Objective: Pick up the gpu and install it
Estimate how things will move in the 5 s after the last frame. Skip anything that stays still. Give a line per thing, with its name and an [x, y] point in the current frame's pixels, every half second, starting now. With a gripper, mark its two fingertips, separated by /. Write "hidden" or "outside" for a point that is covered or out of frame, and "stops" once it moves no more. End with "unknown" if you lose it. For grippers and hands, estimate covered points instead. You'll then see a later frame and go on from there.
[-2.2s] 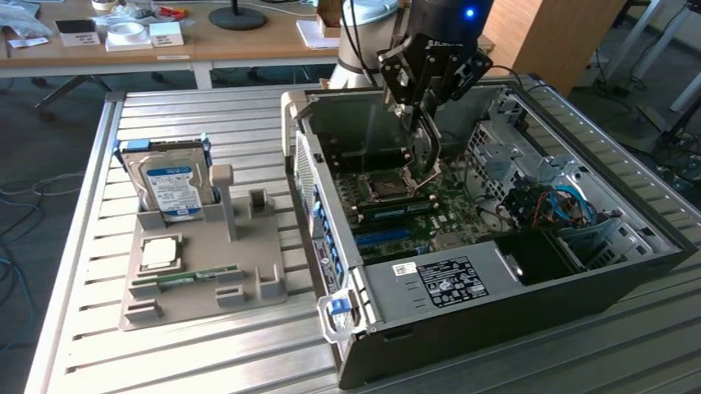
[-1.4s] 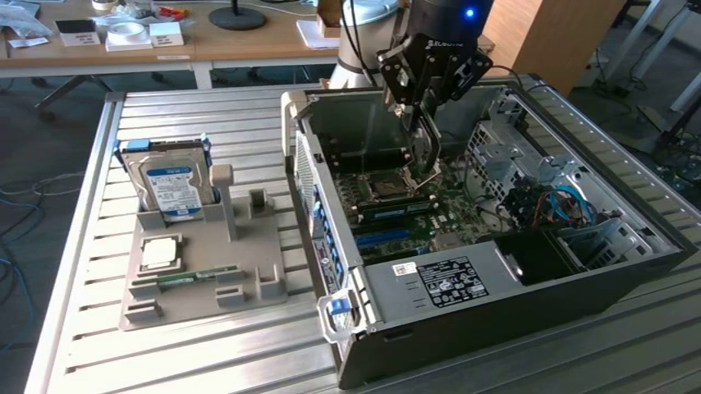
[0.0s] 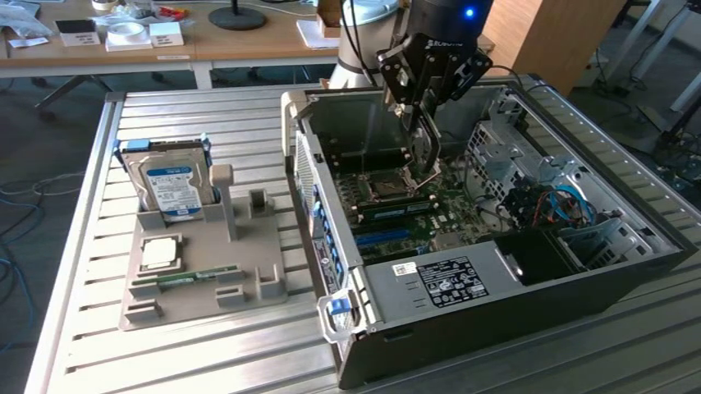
green graphics card with black fan: [416, 129] [421, 128] [426, 128] [430, 127] [435, 126] [444, 124] [451, 122] [455, 121] [459, 119] stops
gripper: [422, 125]/[409, 126] [422, 125]/[409, 126] [423, 125]/[410, 126] [429, 124]/[417, 125] [441, 123]/[429, 124] [450, 122]/[439, 123] [457, 121]/[445, 122] [461, 121]/[449, 122] stops

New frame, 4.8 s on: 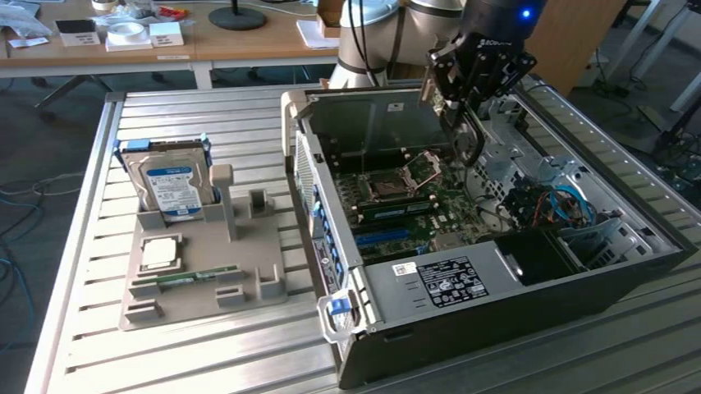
green graphics card with black fan: [459, 119] [463, 118] [465, 118] [467, 118] [467, 118] [467, 118] [472, 116] [480, 115] [491, 113] [503, 111] [505, 111]
gripper: [464, 120]/[453, 121] [469, 120]/[457, 121] [472, 119]/[460, 120] [472, 119]/[460, 120] [472, 120]/[461, 121] [472, 120]/[461, 120] [477, 119]/[466, 120] [488, 118]/[476, 119] [500, 117]/[489, 118] [511, 116]/[501, 116] [514, 115]/[504, 116]

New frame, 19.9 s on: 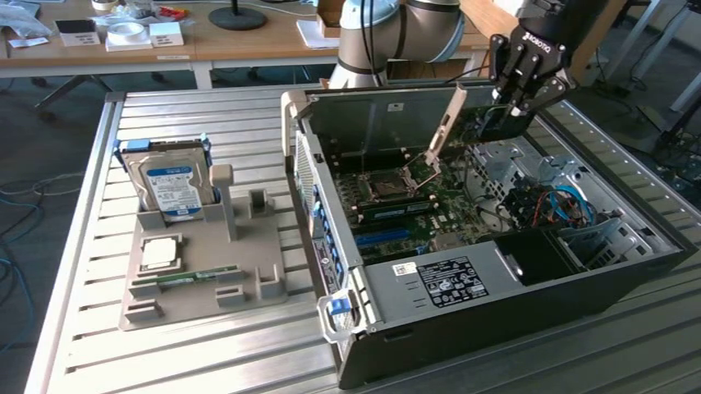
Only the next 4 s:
green graphics card with black fan: [487, 124] [486, 126] [483, 128] [479, 130] [474, 131] [470, 132] [466, 133] [463, 134] [460, 135]
gripper: [495, 118]/[503, 125] [495, 118]/[503, 126] [492, 121]/[499, 128] [490, 123]/[497, 130] [488, 124]/[495, 131] [481, 126]/[487, 134] [471, 130]/[477, 137] stops

